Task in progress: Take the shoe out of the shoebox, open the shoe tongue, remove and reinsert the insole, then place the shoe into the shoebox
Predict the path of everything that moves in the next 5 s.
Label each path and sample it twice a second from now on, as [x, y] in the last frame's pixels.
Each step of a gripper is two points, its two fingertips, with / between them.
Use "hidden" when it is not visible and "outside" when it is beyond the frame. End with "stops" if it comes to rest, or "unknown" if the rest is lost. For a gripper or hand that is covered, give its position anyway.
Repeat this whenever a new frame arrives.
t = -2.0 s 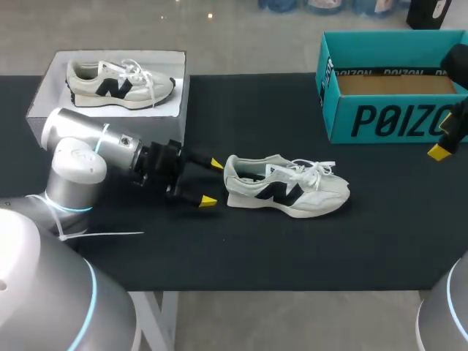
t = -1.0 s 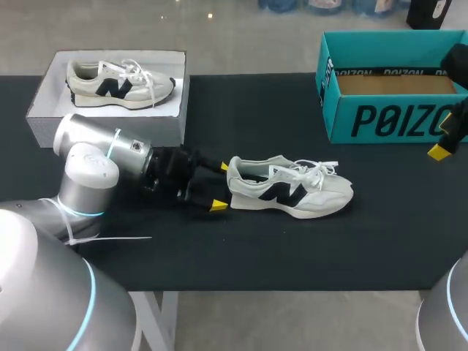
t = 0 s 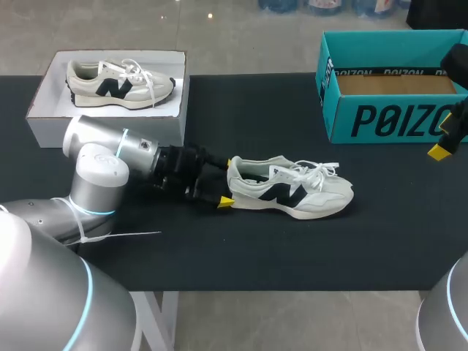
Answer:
robot's right gripper: [433, 158]/[443, 134] [433, 158]/[443, 134] [433, 158]/[443, 134] [394, 165]/[413, 140] [311, 175]/[346, 162] [282, 169]/[316, 158] [271, 159]/[309, 158] [262, 167]/[299, 181] [267, 170]/[304, 182] [257, 176]/[295, 179] [264, 178]/[299, 177]

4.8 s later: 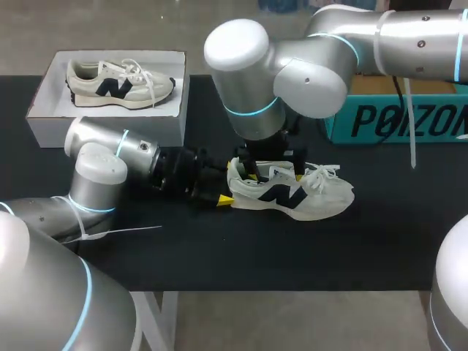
robot's right gripper: [258, 180]/[295, 180] [267, 177]/[302, 176] [274, 178]/[296, 177] [303, 169]/[304, 169] [307, 166]/[308, 166] [302, 164]/[306, 164] [321, 164]/[323, 165] [327, 167]/[336, 169] [303, 152]/[341, 161] [276, 164]/[316, 164] [274, 166]/[306, 158]

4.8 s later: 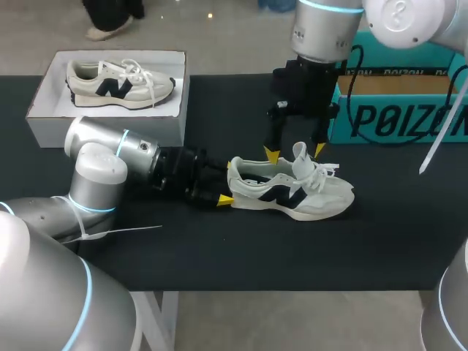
robot's right gripper: [274, 166]/[309, 159] [272, 171]/[300, 154] [271, 177]/[290, 156] [271, 175]/[283, 157] [277, 169]/[278, 168] [272, 170]/[273, 170] [277, 173]/[277, 173] [281, 170]/[281, 170] [281, 177]/[282, 175] [279, 185]/[282, 176] [277, 197]/[280, 188]

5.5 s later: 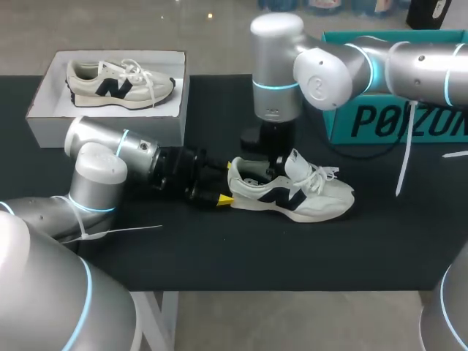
black insole: [290, 196] [288, 191] [290, 187] [292, 183] [294, 174] [282, 173] [277, 145] [281, 95] [289, 75] [301, 76] [313, 76]
robot's right gripper: [280, 194]/[280, 193] [277, 185]/[277, 185] [278, 175]/[278, 175] [291, 170]/[291, 170] [292, 160]/[292, 160] [284, 167]/[285, 167] [260, 146]/[260, 146] [267, 85]/[267, 85] [291, 55]/[292, 54] [292, 55]/[292, 55] [310, 63]/[311, 62]

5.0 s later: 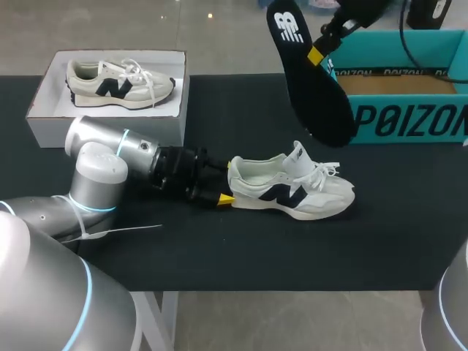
black insole: [313, 76] [326, 76] [329, 75] [332, 76] [343, 85] [332, 92] [330, 89] [330, 89] [330, 88] [330, 88] [341, 86]
robot's left gripper: [238, 179]/[233, 201] [238, 179]/[233, 201] [238, 179]/[233, 201] [238, 179]/[233, 201] [238, 179]/[233, 201] [238, 179]/[233, 201] [238, 171]/[232, 200] [226, 170]/[219, 199] [232, 153]/[218, 181] stops
robot's right gripper: [310, 63]/[311, 62] [328, 60]/[329, 59] [333, 61]/[333, 61] [334, 57]/[335, 57] [350, 76]/[350, 76] [337, 81]/[338, 81] [335, 79]/[336, 78] [335, 78]/[336, 78] [335, 78]/[335, 78] [335, 78]/[335, 78] [350, 72]/[350, 72]

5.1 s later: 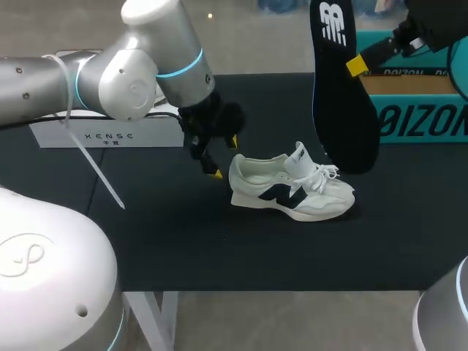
white sneaker: [291, 188] [291, 188] [291, 188] [290, 188] [289, 189] [287, 187] [284, 186] [282, 188] [282, 195] [282, 197] [282, 199]
robot's left gripper: [232, 150]/[219, 177] [255, 131]/[241, 159] [273, 143]/[261, 168] [280, 164]/[273, 179] [275, 174]/[274, 175] [280, 155]/[279, 156] [290, 149]/[289, 149] [291, 170]/[290, 170] [294, 178]/[293, 178] [302, 183]/[292, 179] [325, 158]/[290, 152]

